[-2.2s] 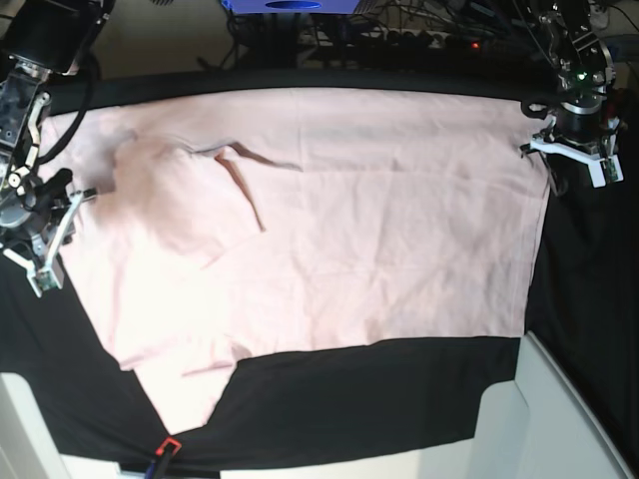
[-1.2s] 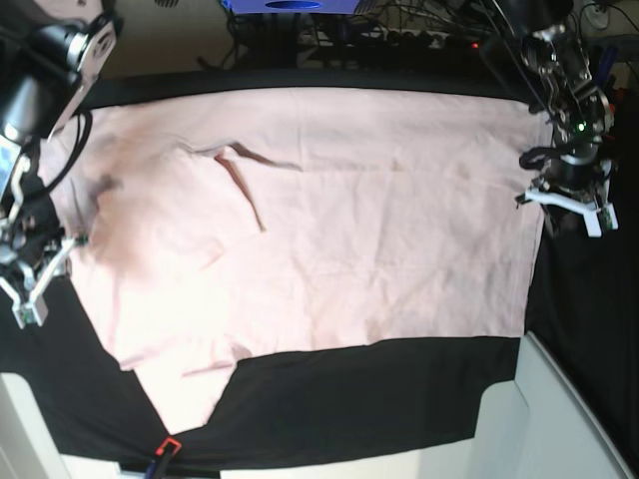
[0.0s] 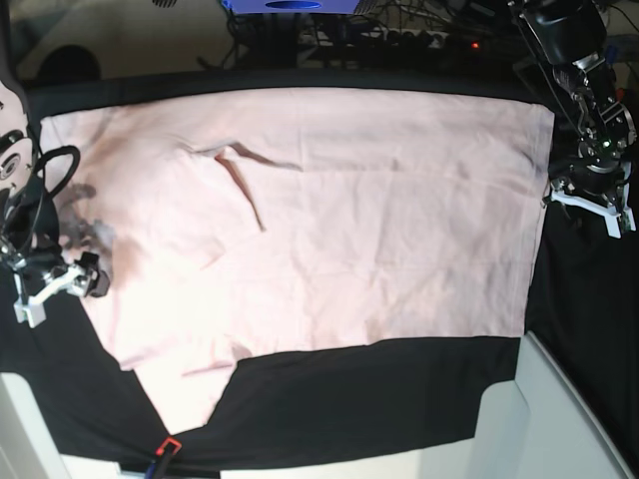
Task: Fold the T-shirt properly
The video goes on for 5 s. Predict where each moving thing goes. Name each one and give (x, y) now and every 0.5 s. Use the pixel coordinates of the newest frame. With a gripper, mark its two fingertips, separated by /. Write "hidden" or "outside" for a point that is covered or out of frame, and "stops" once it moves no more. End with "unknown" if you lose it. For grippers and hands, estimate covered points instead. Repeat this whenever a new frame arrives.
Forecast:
robot's left gripper: (589, 212)/(569, 220) (590, 208)/(569, 217) (591, 230)/(553, 247) (588, 232)/(556, 257) (563, 229)/(527, 247) (566, 252)/(531, 272) (545, 263)/(512, 285) (522, 269)/(511, 275) (516, 273)/(514, 274) (528, 265)/(527, 266) (534, 264)/(533, 265)
robot's right gripper: (105, 287)/(72, 277) (122, 289)/(91, 279) (109, 278)/(108, 277) (109, 273)/(107, 273) (105, 271)/(104, 270) (105, 270)/(104, 270) (105, 271)/(103, 270) (105, 271)/(103, 270) (100, 279)/(99, 279) (95, 284)/(94, 283) (75, 283)/(74, 283)

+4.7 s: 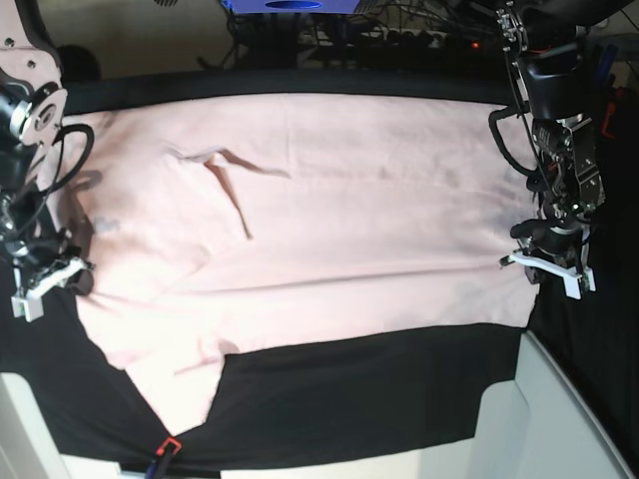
pale pink T-shirt: (290, 227) (285, 216) (284, 208) (281, 200) stops
robot's left gripper: (533, 272)/(532, 273) (532, 260)/(530, 260) (529, 233)/(527, 233) (532, 211)/(530, 211) (546, 201)/(522, 207) (580, 230)/(551, 243) (583, 232)/(554, 245) (583, 232)/(554, 245) (583, 237)/(554, 250) (562, 243)/(527, 265) (525, 248)/(489, 266)
robot's right gripper: (89, 289)/(87, 288) (68, 278)/(67, 278) (74, 249)/(72, 249) (65, 230)/(63, 230) (62, 213)/(32, 215) (59, 267)/(26, 265) (88, 283)/(56, 269) (97, 272)/(69, 260) (85, 257)/(83, 257) (87, 257)/(85, 256) (95, 258)/(93, 257)

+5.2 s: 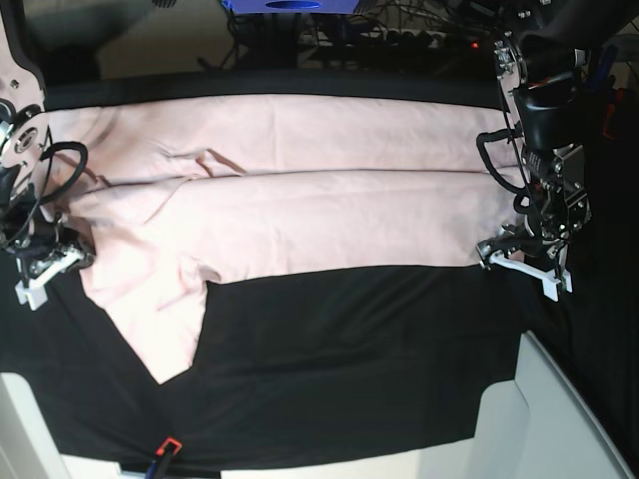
pale pink T-shirt: (280, 196) (280, 196) (286, 208) (286, 219) (285, 224) (284, 227) (282, 225) (277, 216) (273, 204) (272, 193) (272, 189)
robot's left gripper: (524, 250)/(488, 268) (505, 259)/(502, 260) (521, 300)/(520, 301) (530, 325)/(528, 326) (531, 331)/(530, 332) (535, 340)/(534, 341) (529, 333)/(527, 333) (528, 298)/(527, 299) (521, 268)/(519, 268) (516, 235)/(515, 235) (522, 216)/(520, 217)
robot's right gripper: (93, 258)/(92, 257) (93, 258)/(92, 257) (79, 279)/(77, 278) (76, 305)/(75, 304) (77, 336)/(76, 335) (77, 352)/(75, 352) (62, 338)/(61, 338) (65, 316)/(63, 315) (60, 282)/(58, 282) (59, 255)/(57, 255) (53, 241)/(51, 241)

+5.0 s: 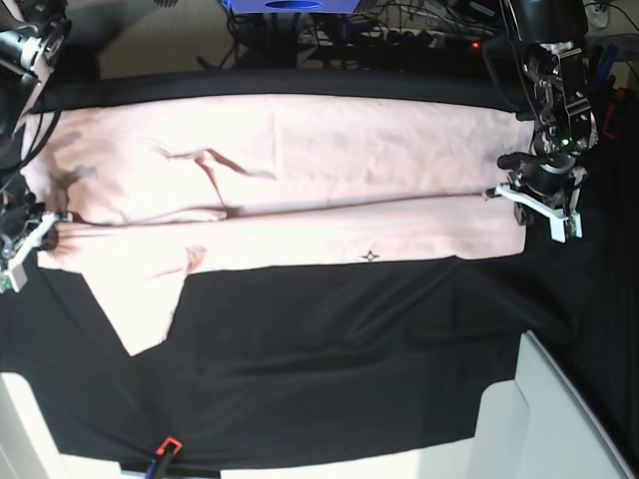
robot's left gripper: (522, 216)/(520, 217) (521, 210)/(520, 211) (521, 210)/(519, 211) (552, 209)/(525, 217) (598, 225)/(571, 237) (597, 222)/(570, 233) (613, 208)/(588, 221) (611, 203)/(586, 216) (610, 204)/(585, 217) (609, 204)/(584, 217) (598, 209)/(572, 221)
robot's right gripper: (53, 241)/(51, 241) (59, 222)/(57, 222) (57, 218)/(55, 218) (50, 199)/(22, 195) (38, 266)/(6, 271) (118, 309)/(89, 310) (116, 288)/(84, 280) (120, 288)/(91, 281) (109, 285)/(108, 285) (92, 275)/(91, 275) (88, 252)/(86, 252)

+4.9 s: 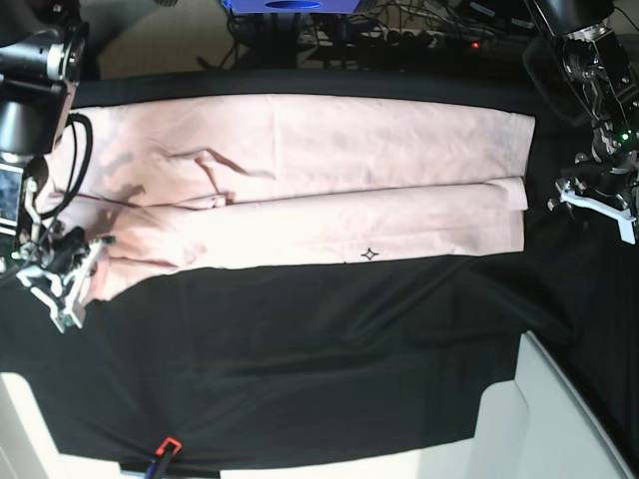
robot's left gripper: (599, 210)/(572, 221) (595, 211)/(568, 222) (595, 210)/(569, 222) (588, 217)/(561, 227) (575, 212)/(548, 222) (577, 213)/(550, 223) (577, 213)/(550, 223) (577, 211)/(550, 221) (579, 196)/(534, 211) (556, 173)/(509, 182) (539, 177)/(494, 188)
robot's right gripper: (92, 263)/(90, 264) (83, 228)/(82, 228) (84, 192)/(83, 193) (94, 172)/(93, 173) (101, 153)/(81, 161) (96, 191)/(76, 197) (93, 160)/(93, 160) (128, 153)/(127, 153) (98, 184)/(97, 184) (98, 184)/(97, 184) (100, 179)/(100, 179)

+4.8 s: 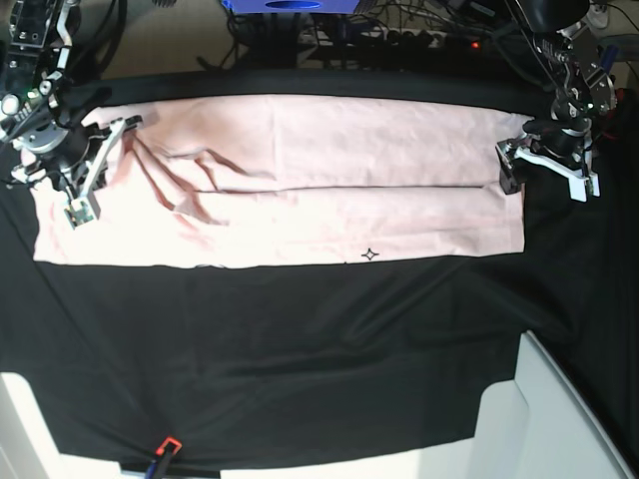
pale pink T-shirt: (278, 182) (278, 182) (278, 182) (277, 181) (269, 180) (248, 180) (219, 182) (209, 182) (202, 182) (197, 182) (196, 182)
robot's left gripper: (548, 171)/(504, 184) (524, 187)/(478, 197) (503, 188)/(489, 192) (502, 185)/(498, 186) (497, 188)/(492, 188) (409, 203)/(404, 202) (306, 213)/(300, 211) (269, 194)/(264, 192) (257, 196)/(253, 195) (227, 197)/(207, 186) (224, 228)/(193, 210)

